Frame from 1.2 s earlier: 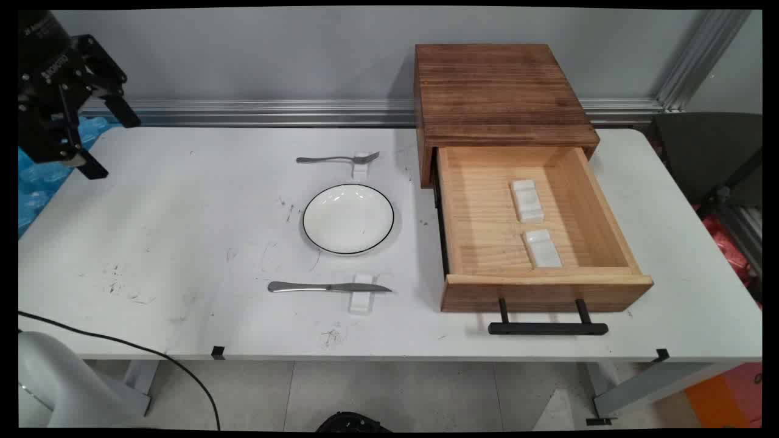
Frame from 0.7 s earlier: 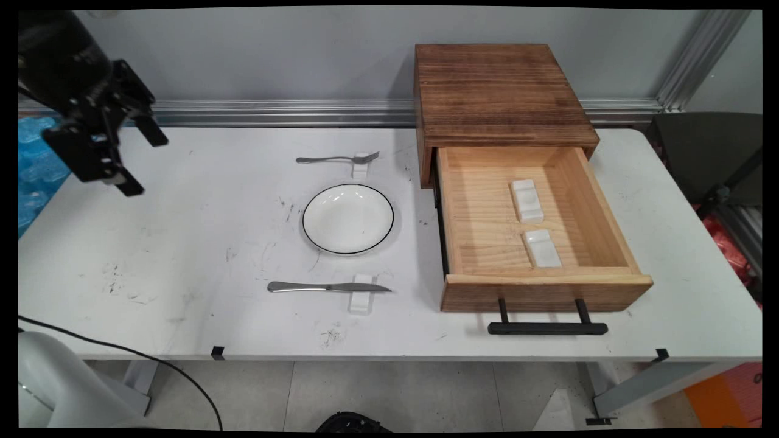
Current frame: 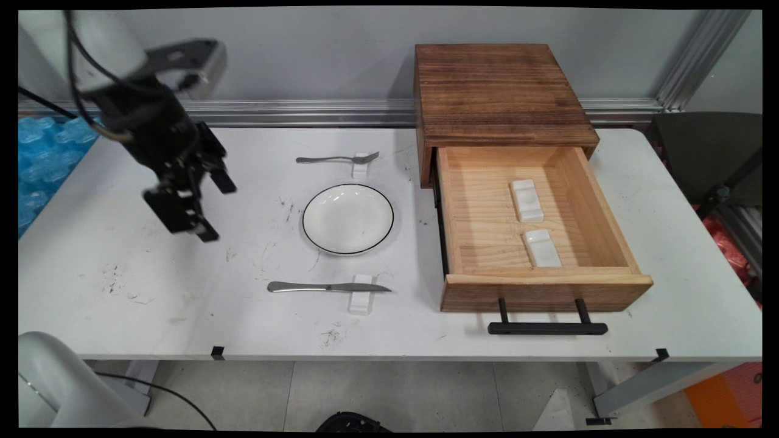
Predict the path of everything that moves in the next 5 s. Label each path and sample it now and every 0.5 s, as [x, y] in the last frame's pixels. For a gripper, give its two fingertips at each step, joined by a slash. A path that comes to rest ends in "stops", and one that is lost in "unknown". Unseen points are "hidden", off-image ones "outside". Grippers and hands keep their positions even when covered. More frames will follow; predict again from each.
silver table knife: [330, 287] [330, 287] [330, 287] [330, 287] [330, 287] [326, 285] [321, 280] [315, 276] [323, 241] [392, 204] [470, 192]
robot gripper: [212, 237]/[231, 190] [255, 267]/[269, 220] [288, 289]/[301, 244] [305, 299]/[317, 255] [313, 300]/[322, 265] [312, 295]/[318, 270] [307, 287]/[311, 271] [302, 279]/[305, 271] [309, 247]/[312, 240] [378, 211]/[378, 204] [456, 200]/[454, 193]

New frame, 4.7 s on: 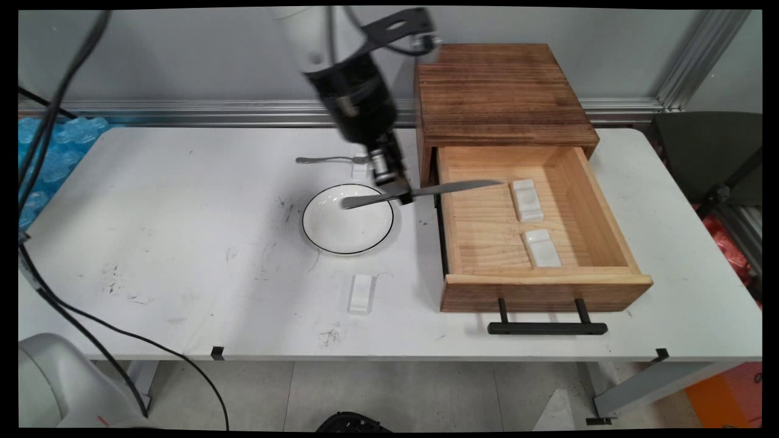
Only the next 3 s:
silver table knife: [421, 192] [494, 192] [508, 208] [518, 226] [526, 241] [524, 246] [522, 254]
robot gripper: [407, 200]/[405, 192] [481, 201]/[478, 193] [495, 216]/[493, 209] [504, 233]/[503, 225] [512, 247]/[511, 241] [511, 253]/[509, 244] [514, 262]/[509, 240]

